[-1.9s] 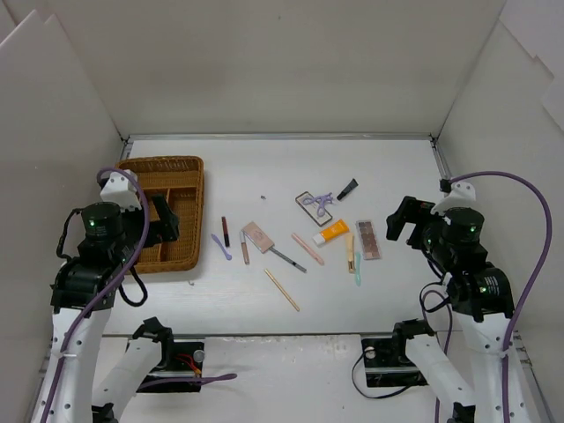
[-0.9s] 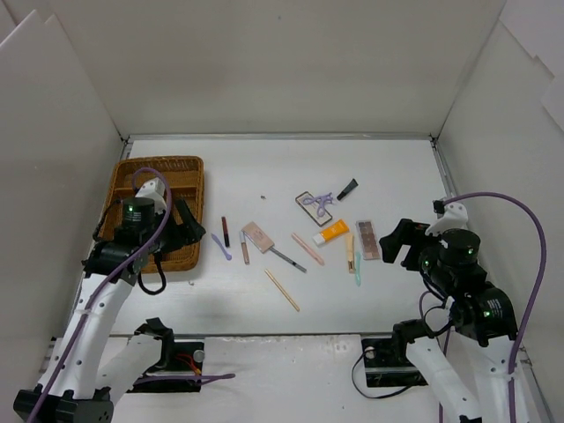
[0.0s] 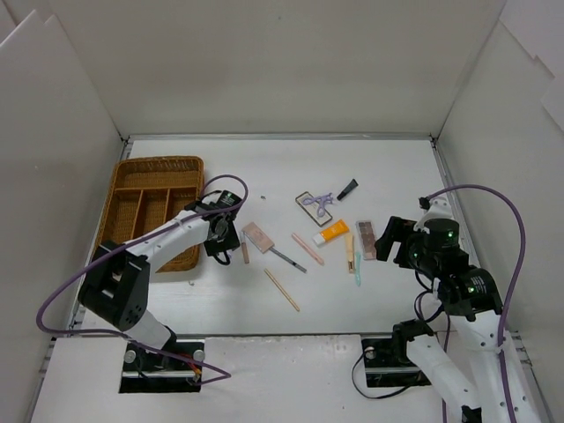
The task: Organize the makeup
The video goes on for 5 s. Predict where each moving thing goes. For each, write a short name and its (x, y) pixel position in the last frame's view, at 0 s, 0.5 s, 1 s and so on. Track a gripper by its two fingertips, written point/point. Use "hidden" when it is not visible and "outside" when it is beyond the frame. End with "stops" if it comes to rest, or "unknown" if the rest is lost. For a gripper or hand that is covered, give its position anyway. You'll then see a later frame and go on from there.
purple eyebrow razor: hidden (221, 247) (226, 245) (223, 244) (186, 226) (182, 231) (186, 237) stops
robot's left gripper: (223, 253)/(232, 250) (223, 251)/(230, 249) (230, 248)/(230, 248) (231, 244)/(232, 243) (189, 218)/(189, 218) (178, 229)/(190, 228) (212, 213)/(232, 213) (232, 219)/(256, 218) (228, 224)/(255, 224) (224, 223)/(251, 224) (218, 225)/(245, 225)
robot's right gripper: (376, 244)/(403, 248) (377, 245)/(405, 249) (378, 245)/(406, 249) (378, 246)/(407, 249) (377, 246)/(406, 249) (377, 246)/(406, 249) (380, 246)/(406, 249) (376, 253)/(389, 257) (360, 267)/(371, 270) (350, 268)/(361, 271) (354, 262)/(365, 264)

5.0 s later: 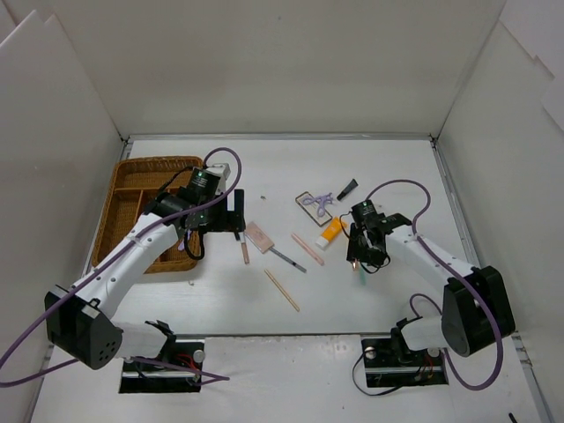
mint green eyebrow razor: (360, 268) (361, 269) (362, 269) (361, 268) (354, 263) (329, 240) (319, 241) (318, 241) (272, 228) (213, 229) (177, 235)
robot's left gripper: (218, 225)/(245, 225) (218, 227)/(245, 228) (217, 227)/(244, 228) (217, 226)/(243, 227) (225, 224)/(249, 225) (277, 217)/(288, 217) (307, 222)/(314, 223) (317, 225)/(317, 225) (289, 219)/(289, 219) (192, 211)/(192, 211) (173, 222)/(190, 222)
robot's right gripper: (354, 262)/(365, 264) (362, 264)/(369, 265) (357, 265)/(366, 265) (357, 264)/(361, 264) (351, 253)/(352, 253) (324, 234)/(325, 234) (314, 236)/(316, 235) (314, 236)/(315, 236) (306, 238)/(328, 227) (315, 240)/(338, 230) (319, 237)/(343, 228)

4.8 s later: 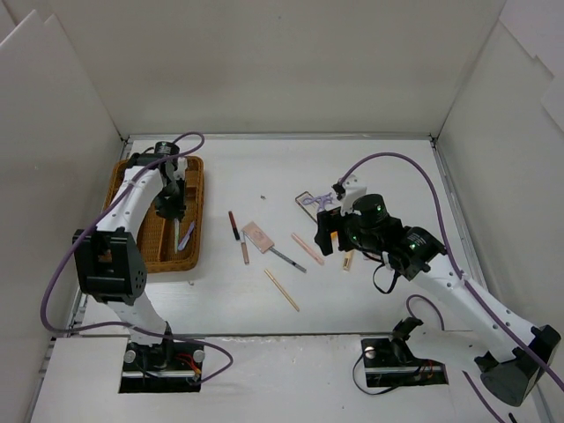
purple eyelash curler: (319, 203) (319, 203) (319, 203) (319, 203) (320, 203) (321, 203) (300, 205) (279, 211) (267, 217) (265, 217) (235, 210)
robot's left gripper: (179, 220)/(183, 220) (171, 214)/(195, 213) (186, 218)/(214, 217) (199, 227)/(224, 227) (201, 222)/(227, 222) (208, 213)/(233, 214) (228, 198)/(248, 199) (256, 199)/(266, 201) (265, 207)/(270, 208) (267, 215)/(267, 215) (240, 212)/(240, 212)
robot's right gripper: (317, 239)/(340, 229) (336, 226)/(354, 223) (339, 202)/(348, 203) (328, 196)/(335, 197) (331, 197)/(335, 198) (332, 197)/(332, 197) (315, 188)/(315, 188) (284, 202)/(284, 202) (273, 204)/(273, 204) (271, 204)/(271, 204) (273, 198)/(291, 187)

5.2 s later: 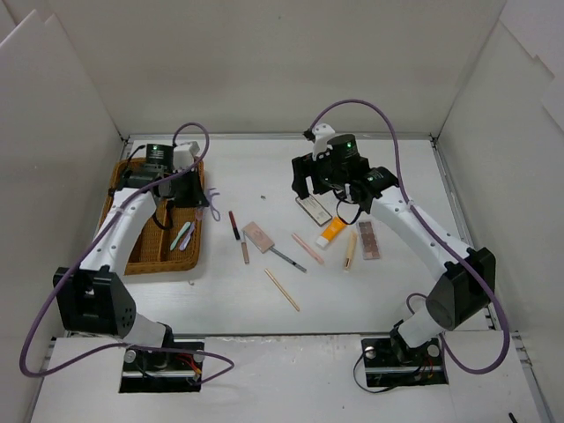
purple eyelash curler: (209, 204) (178, 217) (172, 218) (172, 221) (173, 222) (174, 222) (179, 220) (181, 221) (178, 228) stops
robot's left gripper: (210, 204)/(210, 204) (179, 213)/(179, 213) (172, 213)/(172, 213) (173, 213)/(190, 213) (154, 219)/(173, 214) (163, 220)/(171, 217) (172, 218)/(172, 218) (180, 215)/(180, 215) (172, 223)/(190, 215) (182, 206)/(204, 199) (232, 210)/(245, 207)
robot's right gripper: (292, 188)/(313, 178) (300, 196)/(321, 188) (307, 197)/(328, 189) (308, 196)/(330, 189) (308, 196)/(330, 189) (308, 199)/(330, 192) (309, 201)/(330, 193) (308, 201)/(329, 194) (308, 201)/(329, 194) (310, 200)/(329, 194) (316, 203)/(336, 198)

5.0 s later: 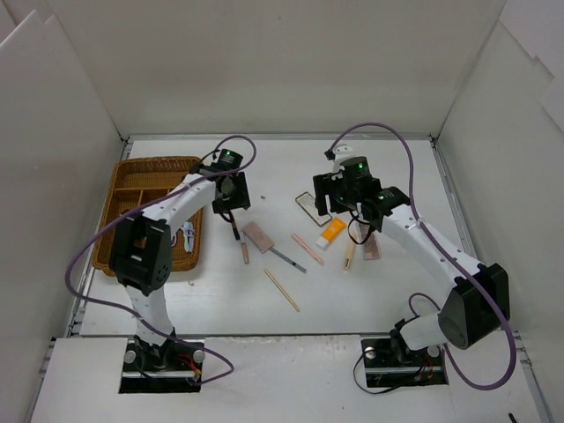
red lip gloss with black cap: (234, 226) (229, 222) (189, 198) (160, 200) (148, 218) (146, 225) hidden hidden hidden (146, 225) (146, 225)
nude lip gloss with silver cap: (244, 248) (245, 248) (248, 248) (249, 248) (249, 248) (249, 248) (249, 248) (248, 247) (214, 229) (159, 211) (152, 219)
robot's left gripper: (232, 211)/(245, 208) (235, 221)/(239, 220) (221, 199)/(222, 198) (157, 194)/(158, 193) (145, 209)/(158, 208) (195, 200)/(215, 199) (238, 235)/(251, 234) (247, 248)/(253, 248) (233, 238)/(234, 238) (148, 197)/(149, 197) (139, 208)/(159, 208)
robot's right gripper: (317, 204)/(336, 199) (319, 209)/(339, 204) (319, 209)/(339, 203) (317, 208)/(337, 202) (317, 209)/(336, 202) (318, 208)/(338, 202) (321, 208)/(341, 203) (328, 215)/(348, 211) (334, 221)/(354, 216) (329, 226)/(348, 220) (327, 230)/(347, 224)

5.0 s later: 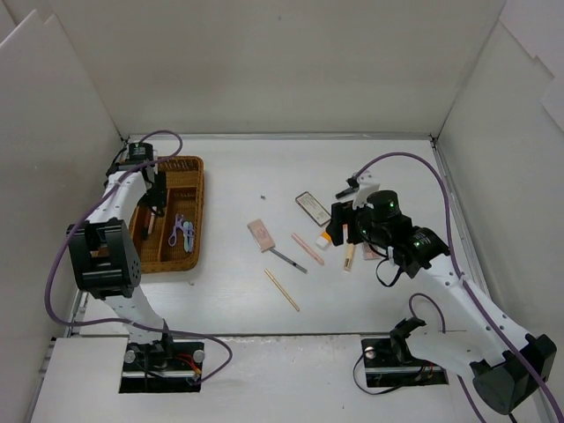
gold makeup pencil: (282, 290) (282, 290) (282, 290) (282, 290) (282, 290) (277, 289) (270, 288) (221, 241) (153, 214) (149, 225) (151, 227)
robot's left gripper: (140, 208)/(158, 208) (143, 202)/(175, 196) (150, 224)/(181, 213) (213, 246)/(236, 239) (273, 273)/(287, 269) (281, 288)/(288, 284) (284, 291)/(284, 291) (226, 244)/(226, 244) (147, 206)/(147, 206) (138, 212)/(159, 211) (217, 214)/(243, 206)
robot's right gripper: (327, 230)/(347, 224) (310, 252)/(325, 245) (291, 292)/(300, 286) (298, 269)/(308, 264) (320, 243)/(335, 238) (335, 250)/(350, 245) (339, 252)/(354, 247) (338, 252)/(353, 247) (336, 251)/(351, 246) (338, 249)/(355, 243) (344, 247)/(362, 242)

